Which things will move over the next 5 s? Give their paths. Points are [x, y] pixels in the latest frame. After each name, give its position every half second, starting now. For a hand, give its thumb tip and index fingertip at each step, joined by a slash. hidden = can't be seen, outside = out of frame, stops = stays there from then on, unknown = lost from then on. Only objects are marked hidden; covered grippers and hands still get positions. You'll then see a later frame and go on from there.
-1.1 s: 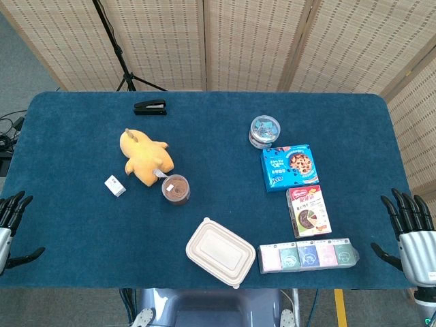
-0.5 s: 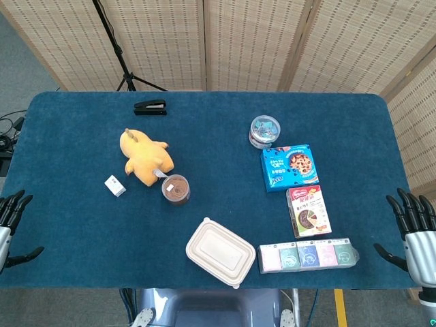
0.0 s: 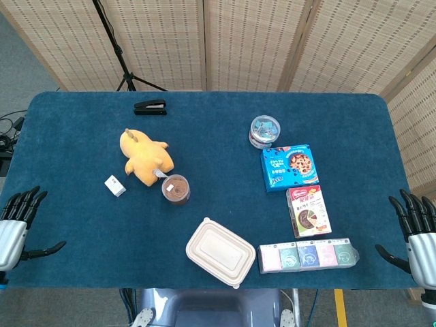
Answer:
left robot hand: [66, 242]/[47, 191] [102, 207]/[92, 161] [138, 172]/[133, 130] [159, 163]/[156, 125] [171, 172]/[170, 137] [176, 178]/[176, 143] [178, 181]/[181, 143] [178, 179]/[179, 144] [164, 162]/[161, 129] [179, 178]/[184, 140] [178, 174]/[177, 142]
right robot hand: [375, 245]/[389, 197] [377, 239]/[390, 191] [375, 234]/[387, 186] stops

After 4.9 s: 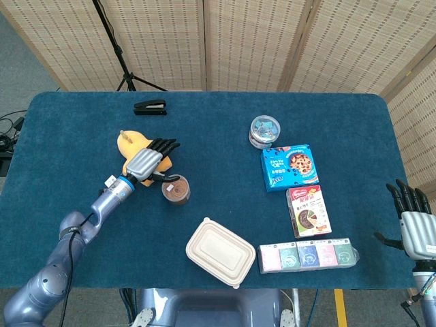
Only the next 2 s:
left robot hand: [180, 177]/[180, 144] [163, 157]/[157, 125] [157, 151]/[151, 119] [125, 176]/[123, 133] [73, 213]/[65, 164]
right robot hand: [374, 233]/[386, 184] [370, 234]/[380, 186] [369, 234]/[380, 185] [368, 234]/[377, 185] [369, 237]/[377, 188]

